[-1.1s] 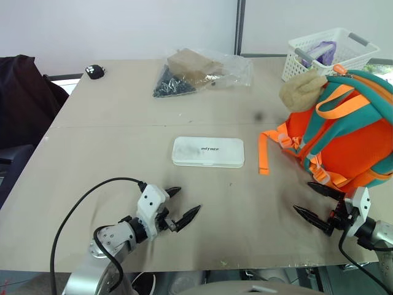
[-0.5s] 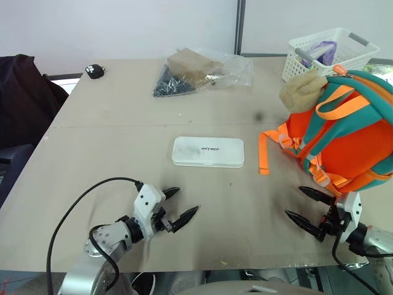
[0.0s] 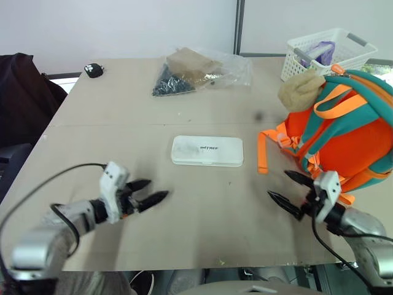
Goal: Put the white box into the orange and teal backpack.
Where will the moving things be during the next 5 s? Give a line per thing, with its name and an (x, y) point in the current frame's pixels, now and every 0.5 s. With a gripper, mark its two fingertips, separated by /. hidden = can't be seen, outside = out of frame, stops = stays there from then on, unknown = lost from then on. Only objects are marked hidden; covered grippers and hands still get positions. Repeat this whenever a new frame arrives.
white flat box: (208, 151) (208, 151) (210, 151) (215, 151) (215, 151) (213, 150) (205, 149) (203, 141) (189, 117) (182, 97) (173, 93)
orange and teal backpack: (346, 130) (346, 130) (347, 131) (350, 134) (351, 135) (350, 134) (346, 130) (342, 127) (317, 120) (274, 120) (275, 118)
tan plush zipper charm: (302, 91) (302, 91) (304, 92) (308, 94) (311, 95) (309, 94) (303, 91) (295, 91) (260, 102) (234, 110) (236, 107)
left gripper: (152, 181)/(169, 192) (169, 159)/(178, 160) (185, 147)/(191, 143) (190, 149)/(196, 146) (195, 151)/(201, 147) (201, 152)/(205, 150) (195, 153)/(198, 150) (194, 146)/(197, 144) (184, 125)/(186, 122) (177, 110)/(178, 106) (167, 110)/(168, 106)
right gripper: (267, 191)/(284, 171) (257, 168)/(266, 157) (256, 154)/(259, 150) (254, 152)/(258, 149) (250, 154)/(253, 150) (260, 158)/(269, 154) (297, 155)/(336, 148) (292, 103)/(328, 106) (266, 101)/(275, 104) (255, 109)/(263, 112) (257, 107)/(264, 110)

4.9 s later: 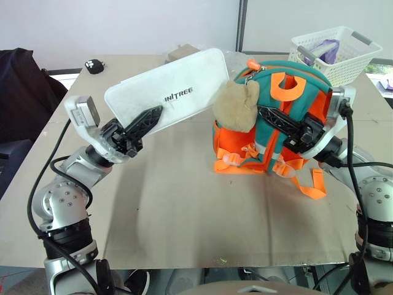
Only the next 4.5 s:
white flat box: (169, 92) (186, 97) (204, 101) hidden hidden hidden hidden hidden hidden hidden
orange and teal backpack: (274, 118) (277, 119) (282, 121) (283, 119) (283, 121) (281, 121) (278, 122) (276, 122) stops
tan plush zipper charm: (236, 106) (237, 108) (239, 109) (238, 107) (237, 113) (233, 114) (226, 114) (203, 107) (204, 146) (206, 147)
left gripper: (162, 109)/(163, 105) (180, 112)/(181, 109) (193, 111)/(196, 111) (248, 110)/(251, 111) (205, 96)/(213, 106) (202, 96)/(211, 109) (209, 106)/(215, 113) (197, 108)/(201, 109) (199, 145)/(203, 147) (178, 177)/(190, 198)
right gripper: (257, 106)/(264, 109) (257, 111)/(264, 113) (260, 115)/(267, 117) (257, 114)/(264, 116) (255, 119)/(262, 120) (253, 119)/(260, 120) (252, 117)/(259, 119) (251, 117)/(258, 119) (255, 124)/(262, 124) (295, 194)/(308, 178)

